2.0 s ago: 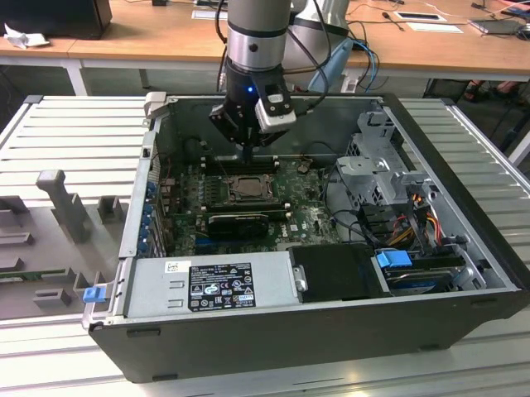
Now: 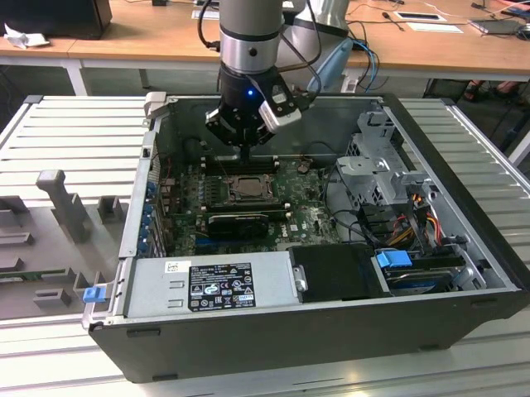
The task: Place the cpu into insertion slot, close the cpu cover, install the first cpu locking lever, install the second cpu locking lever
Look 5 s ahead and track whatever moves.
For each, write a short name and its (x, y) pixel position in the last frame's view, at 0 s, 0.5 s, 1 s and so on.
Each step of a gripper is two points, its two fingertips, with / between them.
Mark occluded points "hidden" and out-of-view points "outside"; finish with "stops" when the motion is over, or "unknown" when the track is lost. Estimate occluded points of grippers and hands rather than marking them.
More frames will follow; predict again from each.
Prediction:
gripper: (245, 162)/(245, 162) (238, 162)/(237, 162) (231, 163)/(231, 163) (221, 163)/(221, 163) (213, 164)/(213, 164) (206, 164)/(206, 164) (206, 164)/(205, 164) (206, 162)/(205, 162) (206, 159)/(206, 159) (207, 158)/(207, 158) (217, 157)/(217, 157)

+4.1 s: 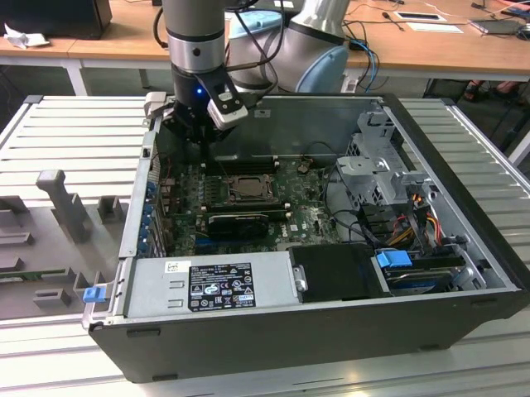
thin metal CPU locking lever: (223, 168) (228, 168) (233, 168) (239, 168) (244, 169) stops
gripper: (206, 159)/(206, 159) (209, 158)/(209, 158) (219, 157)/(219, 157) (229, 157)/(229, 157) (235, 157)/(235, 157) (236, 157)/(236, 157) (236, 156)/(236, 156) (236, 157)/(236, 157) (236, 158)/(236, 158) (236, 159)/(236, 159) (237, 162)/(237, 162)

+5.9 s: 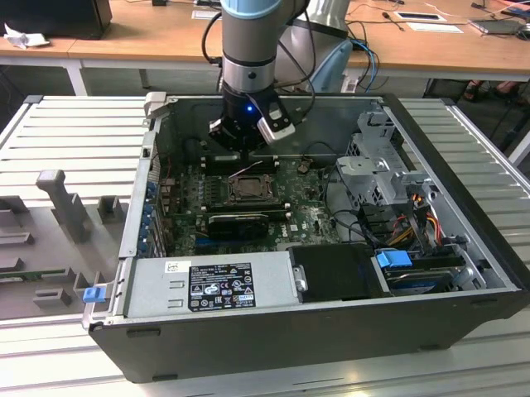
gripper: (244, 165)/(244, 165) (247, 164)/(246, 164) (249, 164)/(249, 164) (253, 165)/(253, 165) (254, 167)/(254, 167) (256, 168)/(256, 168) (257, 170)/(256, 170) stops

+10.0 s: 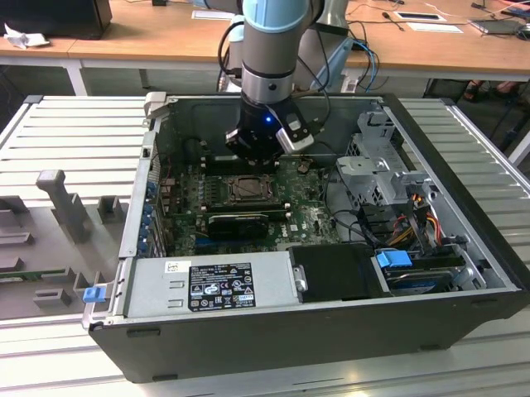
gripper: (258, 174)/(258, 174) (258, 174)/(258, 174) (259, 165)/(259, 165) (259, 165)/(259, 165) (260, 168)/(259, 168) (260, 172)/(260, 172) (261, 178)/(260, 178) (261, 185)/(260, 185) (261, 189)/(261, 189) (253, 193)/(253, 193) (244, 196)/(244, 196)

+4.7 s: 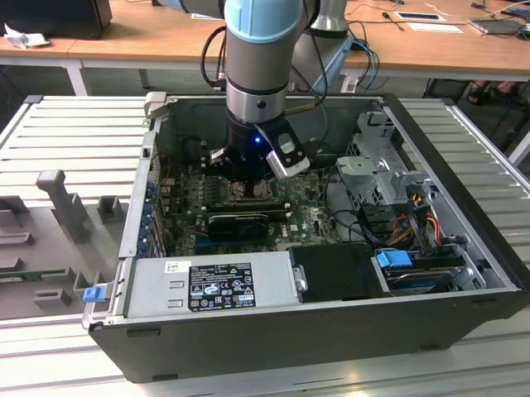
gripper: (249, 194)/(248, 194) (242, 197)/(241, 197) (237, 201)/(237, 201) (234, 202)/(233, 202) (233, 204)/(232, 204) (232, 205)/(231, 205) (231, 206)/(231, 206) (230, 205)/(230, 205) (230, 204)/(229, 204) stops

